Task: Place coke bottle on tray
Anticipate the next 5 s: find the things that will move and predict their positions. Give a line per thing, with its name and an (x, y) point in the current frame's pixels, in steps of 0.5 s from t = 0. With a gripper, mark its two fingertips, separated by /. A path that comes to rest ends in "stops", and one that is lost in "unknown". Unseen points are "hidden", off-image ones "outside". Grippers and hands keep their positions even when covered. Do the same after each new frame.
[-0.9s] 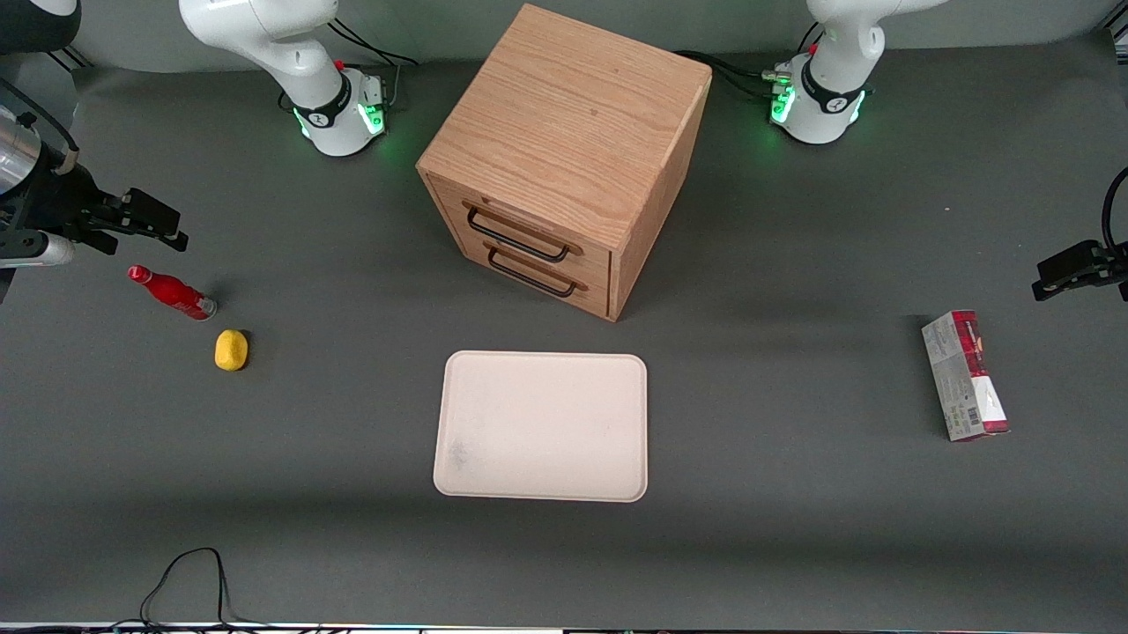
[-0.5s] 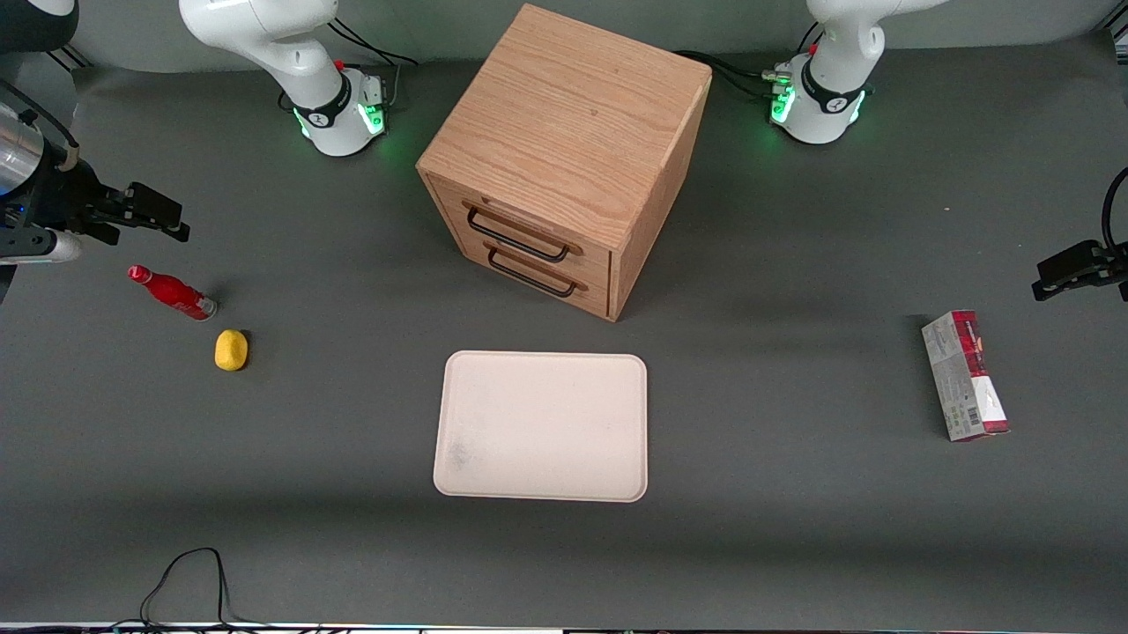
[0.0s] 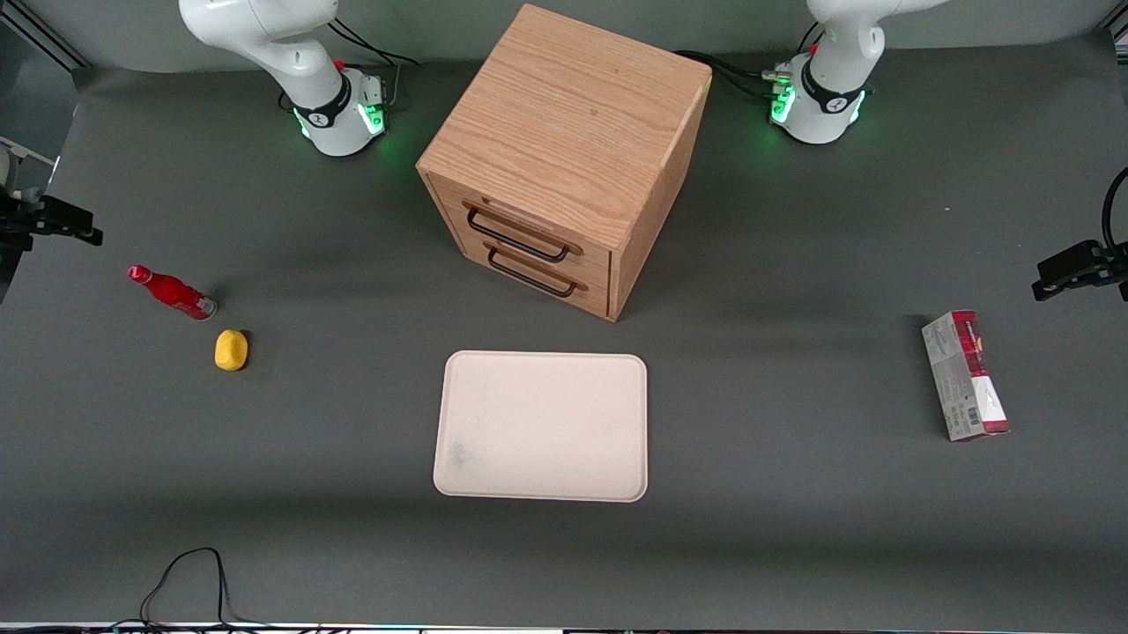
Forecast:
red coke bottle: (173, 292) (173, 292) (173, 292) (173, 292) (173, 295) (168, 300) (176, 310) (190, 324) (330, 373) (431, 426) (463, 454)
gripper: (36, 246)/(101, 241) (92, 263)/(142, 257) (116, 272)/(164, 266) (125, 277)/(169, 271) (143, 278)/(160, 276) (146, 284)/(162, 281) (103, 286)/(124, 281) (134, 299)/(158, 292) (303, 357)/(325, 347) (409, 416)/(428, 407) (437, 446)/(454, 438)

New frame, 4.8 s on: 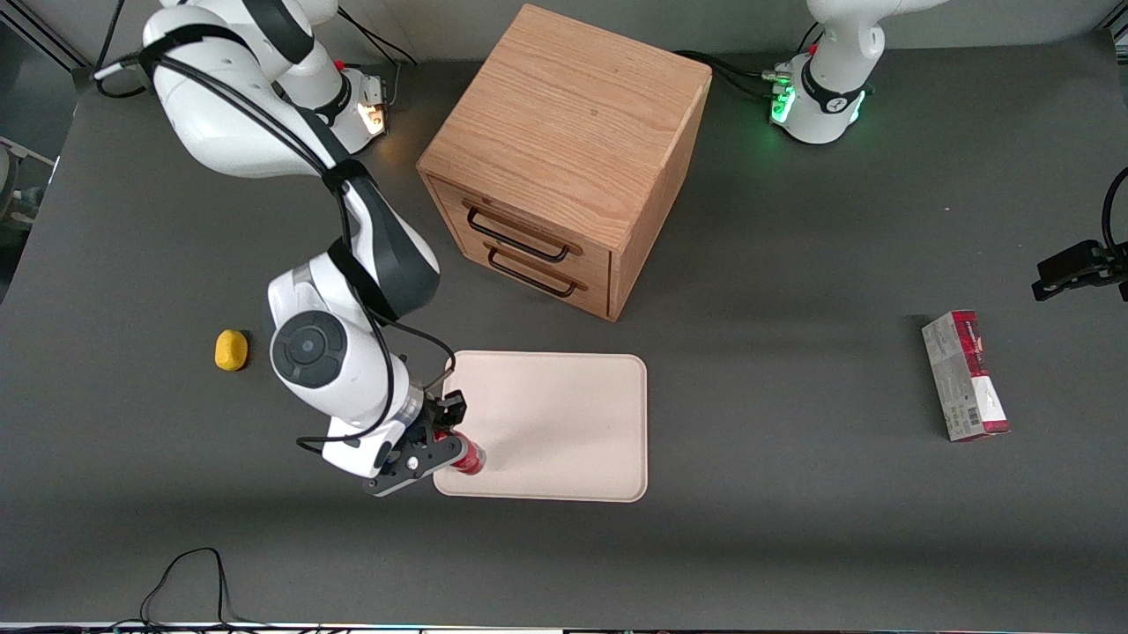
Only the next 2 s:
gripper: (431, 438)/(449, 430) (440, 448)/(459, 440) (418, 461)/(471, 442) (269, 413)/(330, 405) (138, 301)/(198, 298)

